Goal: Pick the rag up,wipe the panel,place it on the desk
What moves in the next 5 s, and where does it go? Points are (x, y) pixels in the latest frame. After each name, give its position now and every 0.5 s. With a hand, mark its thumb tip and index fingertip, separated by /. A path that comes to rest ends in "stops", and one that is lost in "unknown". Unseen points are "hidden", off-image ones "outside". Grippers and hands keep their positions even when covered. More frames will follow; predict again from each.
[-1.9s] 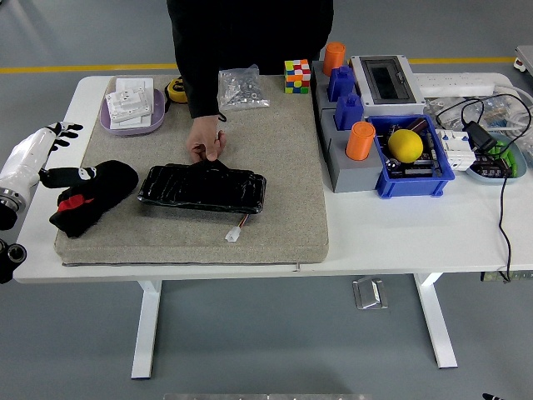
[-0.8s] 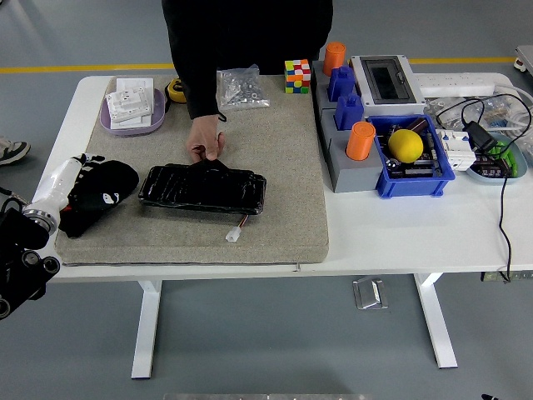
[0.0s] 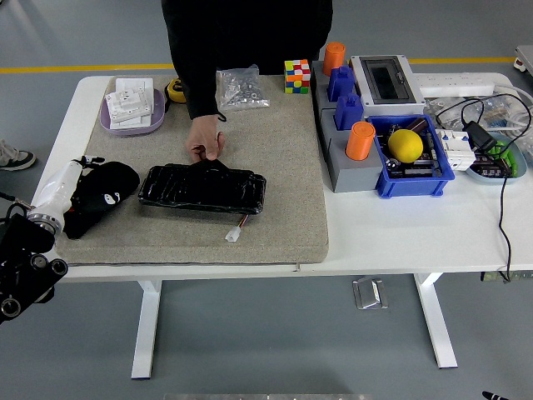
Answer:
black rag with red patch: (97, 198) (97, 204) (97, 205) (101, 193) (110, 179) (130, 178) (138, 181) (149, 185) (172, 190) (195, 194) (215, 197)
left robot hand: (128, 193)/(107, 162) (123, 190)/(105, 168) (122, 191)/(104, 168) (125, 178)/(108, 154) (134, 162)/(118, 137) (156, 163)/(143, 135) (165, 167)/(154, 140) (177, 173)/(167, 145) (201, 182)/(192, 152) (225, 189)/(218, 157) (244, 195)/(238, 163)

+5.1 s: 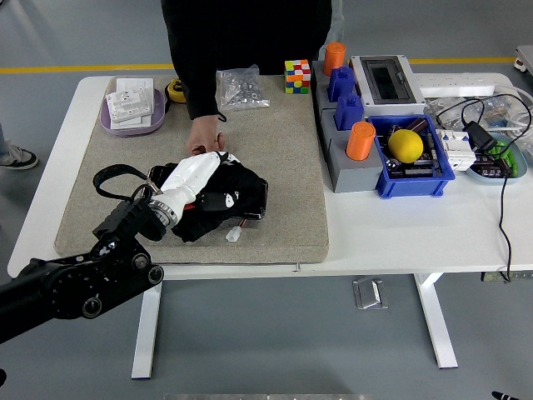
black rag with red patch: (219, 198) (233, 198) (235, 197) (218, 191) (196, 187) (170, 182) (138, 172) (127, 171) (134, 174) (153, 175) (182, 181)
left robot hand: (247, 197)/(242, 164) (265, 198)/(260, 165) (266, 197)/(261, 162) (248, 188)/(243, 156) (227, 182)/(220, 151) (199, 174)/(190, 145) (169, 163)/(156, 135) (157, 161)/(143, 134) (164, 163)/(152, 137) (183, 166)/(173, 138) (212, 174)/(204, 144)

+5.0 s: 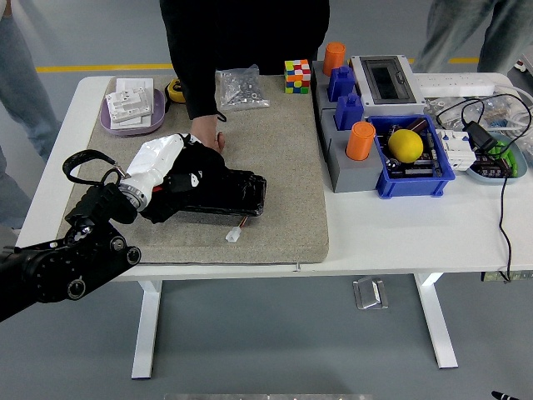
black rag with red patch: (182, 181) (202, 184) (227, 191) (236, 194) (222, 188) (197, 183) (168, 177) (142, 172) (129, 172) (147, 174) (176, 177)
left robot hand: (212, 174)/(204, 144) (233, 181)/(226, 148) (258, 190)/(253, 157) (268, 193)/(264, 161) (253, 185)/(248, 154) (228, 177)/(221, 147) (197, 169)/(188, 140) (172, 162)/(161, 135) (159, 161)/(146, 134) (177, 164)/(165, 138) (206, 168)/(197, 140)

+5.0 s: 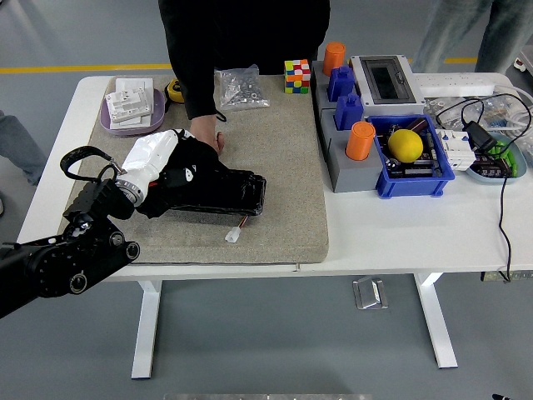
black rag with red patch: (176, 177) (202, 182) (231, 193) (235, 195) (212, 188) (173, 178) (148, 176) (128, 173) (100, 173) (79, 189) (78, 203)
left robot hand: (206, 168)/(197, 140) (232, 179)/(225, 148) (262, 192)/(258, 159) (266, 193)/(262, 161) (244, 185)/(238, 154) (203, 171)/(194, 142) (178, 167)/(168, 140) (159, 162)/(146, 135) (130, 162)/(114, 135) (108, 176)/(91, 150) (107, 190)/(89, 164)

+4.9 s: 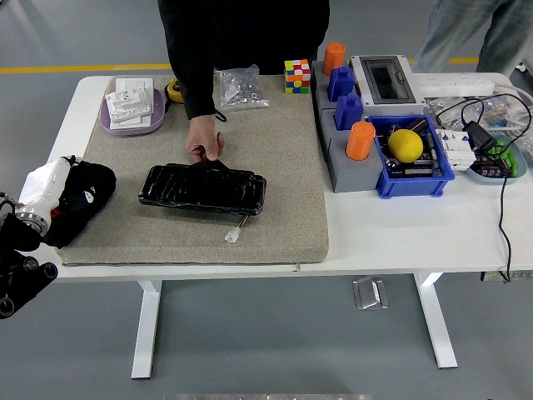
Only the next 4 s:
black rag with red patch: (77, 202) (85, 204) (92, 203) stops
left robot hand: (105, 189)/(87, 163) (115, 193)/(95, 167) (122, 191)/(100, 166) (125, 184)/(99, 159) (123, 167)/(95, 145) (104, 122)/(77, 103) (84, 90)/(59, 71) (78, 78)/(51, 55) (69, 74)/(41, 49)

